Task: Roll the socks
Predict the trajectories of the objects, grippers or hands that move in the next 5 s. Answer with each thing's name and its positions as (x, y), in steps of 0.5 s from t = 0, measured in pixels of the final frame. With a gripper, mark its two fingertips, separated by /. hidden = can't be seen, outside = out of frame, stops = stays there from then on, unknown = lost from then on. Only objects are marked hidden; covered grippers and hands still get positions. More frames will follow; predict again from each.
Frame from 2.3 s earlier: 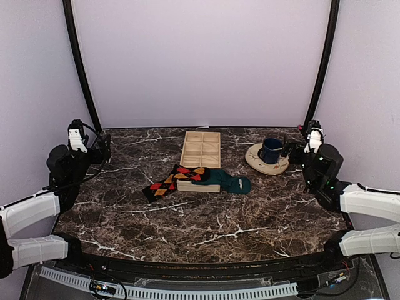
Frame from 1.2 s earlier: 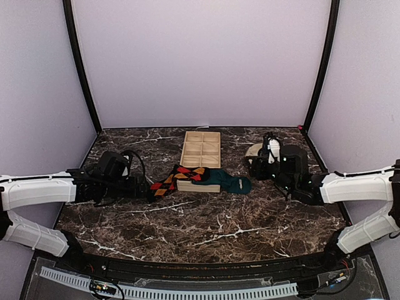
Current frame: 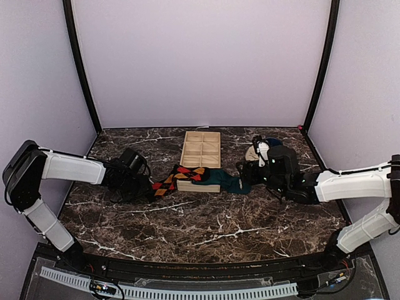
red and orange argyle sock: (174, 181) (173, 178) (171, 176) (160, 162) (111, 149) (140, 181) (153, 171) (158, 173) (158, 182) (158, 188) (161, 170)
robot's left gripper: (137, 197)/(151, 190) (146, 192)/(152, 189) (145, 192)/(146, 191) (127, 149)/(128, 149) (102, 120)/(103, 120) (129, 169)/(130, 170) (133, 142)/(133, 142) (148, 139)/(149, 139) (163, 187)/(164, 187) (141, 165)/(142, 164) (140, 159)/(140, 158)
robot's right gripper: (236, 164)/(253, 162) (235, 163)/(251, 161) (234, 161)/(250, 159) (231, 167)/(246, 165) (226, 167)/(242, 164) (226, 167)/(242, 164) (227, 169)/(243, 165) (229, 165)/(245, 161) (227, 156)/(245, 152) (217, 162)/(235, 156) (210, 167)/(227, 160)

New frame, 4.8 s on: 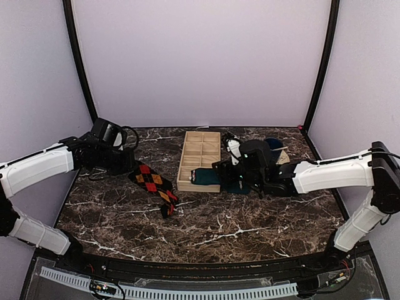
red and orange argyle sock: (155, 186) (171, 147) (201, 194) (178, 223) (174, 216) stops
robot's left gripper: (137, 166)/(137, 165) (165, 131)/(165, 130) (184, 161)/(184, 161) (158, 198)/(158, 198) (151, 192)/(151, 192) (147, 192)/(154, 192) (144, 184)/(154, 185) (141, 173)/(151, 174) (140, 176)/(149, 176) (139, 175)/(149, 175) (138, 173)/(147, 173)
robot's right gripper: (212, 165)/(229, 159) (218, 162)/(236, 156) (255, 140)/(275, 142) (234, 160)/(253, 158) (205, 194)/(222, 183) (193, 227)/(208, 205) (191, 245)/(199, 220) (190, 250)/(193, 226) (191, 251)/(192, 233) (192, 246)/(192, 241) (191, 246)/(191, 246)

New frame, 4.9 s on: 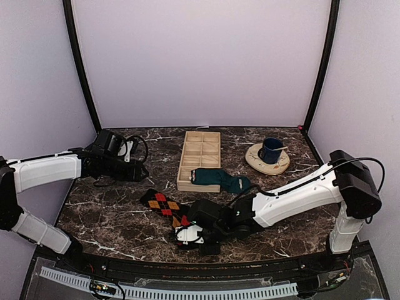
red and orange argyle sock: (174, 216) (169, 216) hidden hidden (165, 216) (166, 215) (166, 213) (166, 210) stops
robot's left gripper: (138, 174)/(148, 174) (136, 174)/(146, 174) (129, 177)/(138, 175) (132, 187)/(139, 184) (150, 197)/(155, 195) (153, 209)/(156, 208) (158, 219)/(160, 218) (154, 223)/(155, 222) stops
robot's right gripper: (192, 245)/(192, 245) (174, 246)/(174, 246) (154, 240)/(155, 239) (161, 217)/(161, 217) (164, 210)/(164, 209) (164, 207)/(164, 207) (163, 203)/(163, 202) (164, 196)/(164, 195) (163, 190)/(164, 190) stops

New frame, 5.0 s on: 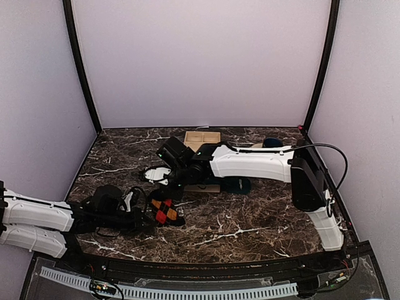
robot's left gripper: (154, 225)/(155, 224) (150, 219)/(151, 218) (155, 219)/(157, 218) (161, 215)/(163, 214) (164, 217)/(166, 216) (165, 219)/(167, 218) (164, 221)/(166, 220) (162, 224)/(164, 223) (160, 225)/(162, 224) (158, 223)/(160, 223) (157, 217)/(159, 216)
robot's right gripper: (162, 191)/(162, 191) (164, 193)/(164, 192) (162, 194)/(162, 193) (161, 189)/(161, 188) (159, 191)/(159, 190) (158, 193)/(158, 193) (156, 197)/(158, 189) (157, 197)/(160, 185) (155, 188)/(159, 176) (157, 187)/(162, 175) (158, 192)/(162, 183)

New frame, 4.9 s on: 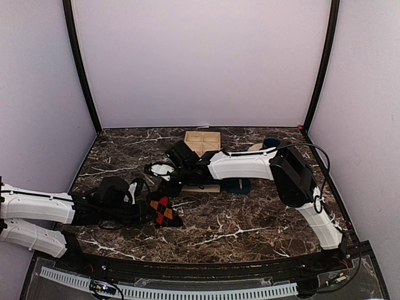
robot's left gripper: (155, 216)/(157, 216) (162, 205)/(164, 205) (156, 196)/(158, 195) (161, 198)/(162, 198) (162, 201)/(164, 201) (162, 202)/(163, 201) (164, 201)/(164, 201) (162, 200)/(163, 200) (157, 191)/(162, 190) (144, 187)/(152, 185) (128, 175)/(140, 175)
robot's right gripper: (158, 192)/(162, 184) (165, 189)/(170, 180) (169, 197)/(170, 195) (161, 207)/(162, 207) (163, 218)/(164, 218) (167, 221)/(167, 221) (166, 223)/(166, 223) (158, 229)/(158, 229) (155, 228)/(157, 227) (153, 226)/(154, 225) (148, 204)/(149, 203)

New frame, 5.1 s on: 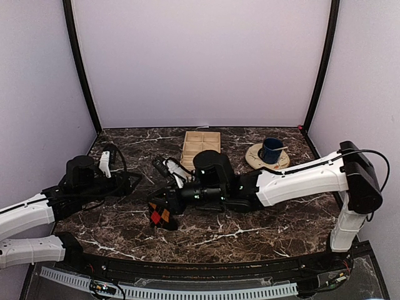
robot's left gripper: (129, 177)/(141, 177) (131, 182)/(149, 181) (128, 192)/(141, 191) (122, 195)/(136, 193) (120, 193)/(134, 191) (120, 194)/(134, 192) (120, 193)/(134, 191) (123, 193)/(137, 191) (135, 206)/(148, 208) (141, 217)/(152, 222) (149, 226)/(159, 235)
robot's right gripper: (148, 198)/(150, 197) (161, 169)/(178, 157) (178, 217)/(187, 199) (170, 232)/(175, 213) (172, 235)/(174, 223) (172, 234)/(173, 223) (173, 227)/(173, 223) (174, 231)/(174, 230) (172, 234)/(172, 233) (169, 226)/(169, 226) (169, 228)/(169, 228)

